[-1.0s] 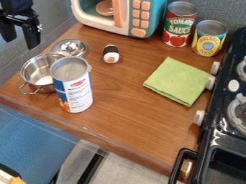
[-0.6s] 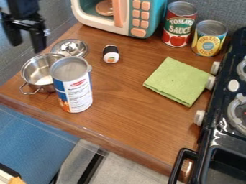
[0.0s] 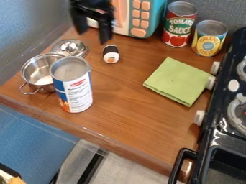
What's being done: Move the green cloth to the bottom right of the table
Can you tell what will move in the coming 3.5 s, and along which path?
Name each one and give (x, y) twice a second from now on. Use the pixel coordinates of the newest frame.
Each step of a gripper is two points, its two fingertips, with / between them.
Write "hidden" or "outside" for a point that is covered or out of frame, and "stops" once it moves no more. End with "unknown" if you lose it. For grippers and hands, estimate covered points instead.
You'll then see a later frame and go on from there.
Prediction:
green cloth: (178, 81) (178, 81) (178, 81) (179, 81) (173, 87) (154, 102) (143, 116) (140, 122)
black robot gripper: (81, 33)/(104, 43) (123, 44)/(147, 57) (148, 68)/(173, 81) (157, 81)/(182, 94) (152, 88)/(176, 101) (133, 104)/(157, 118) (120, 118)/(145, 133) (121, 110)/(148, 125)

